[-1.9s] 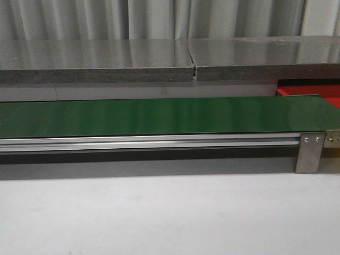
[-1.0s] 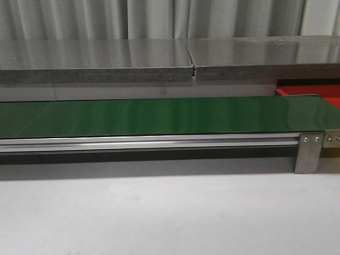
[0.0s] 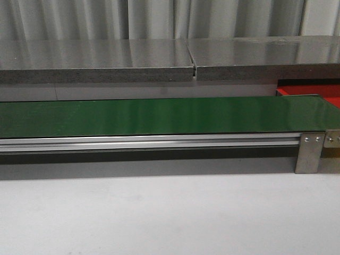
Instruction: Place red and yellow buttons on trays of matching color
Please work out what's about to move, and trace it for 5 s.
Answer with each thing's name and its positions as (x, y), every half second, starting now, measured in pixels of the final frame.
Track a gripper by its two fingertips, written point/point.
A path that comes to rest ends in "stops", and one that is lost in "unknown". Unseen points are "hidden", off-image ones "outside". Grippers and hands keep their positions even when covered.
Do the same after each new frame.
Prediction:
yellow push button: hidden hidden hidden hidden hidden (1, 105) (9, 103) (22, 103) (38, 102) (56, 102) (74, 101)

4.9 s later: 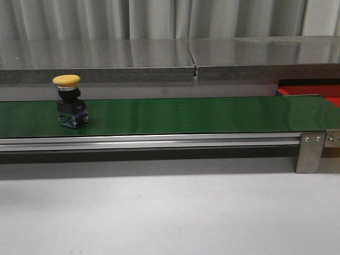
yellow push button: (70, 101) (88, 101) (106, 101) (124, 101) (141, 100) (159, 100) (178, 99) (196, 99) (214, 98) (230, 97) (248, 90)
red push button: hidden hidden hidden (0, 105) (5, 104) (17, 102) (36, 102) (55, 101) (73, 100) (91, 100) (108, 100)
black robot gripper: outside outside outside outside outside outside outside (293, 40)/(328, 34) (237, 71)/(274, 62) (219, 90)/(251, 81) (234, 80)/(260, 72)

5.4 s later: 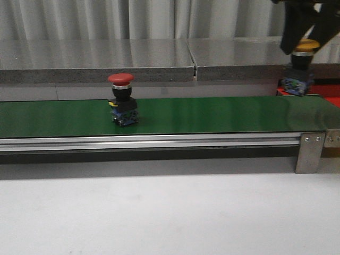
red push button: (123, 99) (142, 99) (160, 99) (179, 99) (196, 98) (214, 98) (231, 97) (244, 96) (281, 83) (323, 68) (327, 83)
black robot gripper: (286, 53)/(313, 50) outside outside outside outside (287, 90)/(329, 84) (247, 96)/(282, 90) (240, 90)/(265, 85) (268, 74)/(291, 71) (310, 58)/(335, 57) (312, 71)/(337, 70)

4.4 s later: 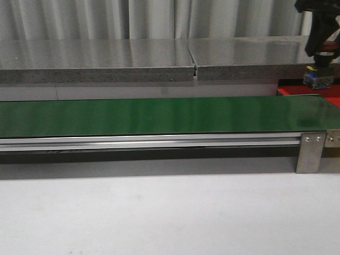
red push button: (322, 65) (326, 80) (329, 95) (331, 104) stops
black robot gripper: (309, 56)/(335, 54) (312, 69)/(337, 67) (315, 82)/(339, 80) (322, 86)/(339, 84) (330, 80)/(339, 79) outside outside outside outside outside outside

